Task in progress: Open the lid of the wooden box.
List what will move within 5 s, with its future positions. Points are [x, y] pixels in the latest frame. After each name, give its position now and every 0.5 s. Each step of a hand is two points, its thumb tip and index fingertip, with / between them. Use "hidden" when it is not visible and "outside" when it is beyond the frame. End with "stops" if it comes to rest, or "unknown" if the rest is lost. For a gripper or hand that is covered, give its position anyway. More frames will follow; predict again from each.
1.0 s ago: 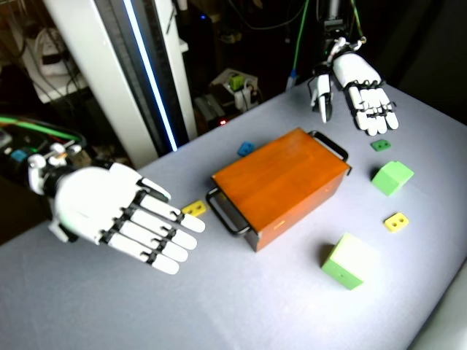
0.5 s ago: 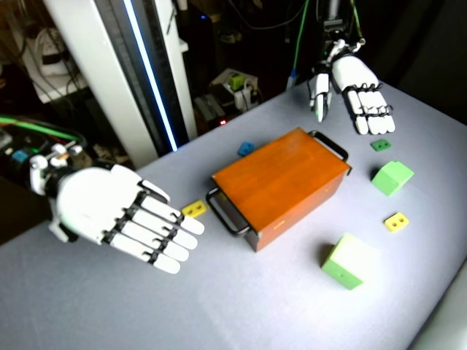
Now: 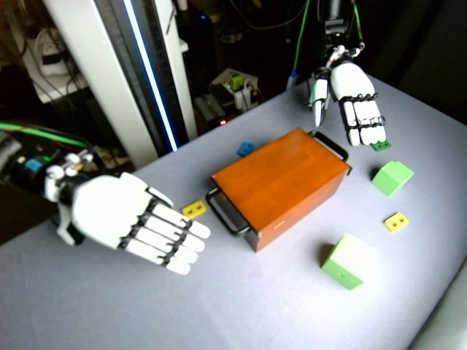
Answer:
left robot hand: [173, 206]/[209, 234] [181, 208]/[218, 232] [191, 206]/[228, 225] [194, 206]/[231, 225] [194, 204]/[232, 226] [194, 200]/[232, 227] [194, 200]/[229, 233] [194, 200]/[229, 233] [194, 200]/[229, 233] [194, 199]/[230, 230] [193, 192]/[232, 219]
right robot hand: [317, 125]/[355, 145] [309, 130]/[343, 154] [305, 131]/[339, 157] [305, 132]/[339, 158] [306, 133]/[340, 159] [307, 133]/[339, 159] [307, 133]/[339, 159] [304, 132]/[336, 158] [301, 131]/[331, 154] [299, 129]/[328, 149] [300, 124]/[329, 138]

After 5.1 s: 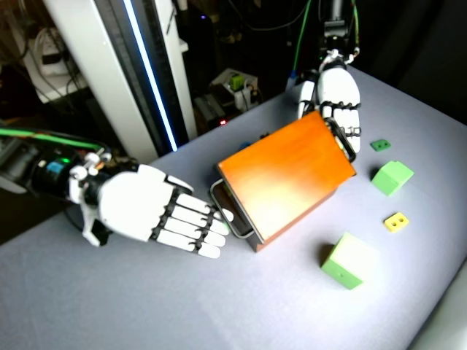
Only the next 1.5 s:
wooden box lid with black handles: [285, 176] [297, 179] [327, 199] [339, 238]
left robot hand: [193, 191]/[233, 217] [196, 193]/[237, 219] [204, 201]/[247, 228] [209, 216]/[252, 246]
right robot hand: [300, 122]/[329, 136] [306, 123]/[340, 132] [323, 128]/[363, 137] [332, 136]/[379, 147]

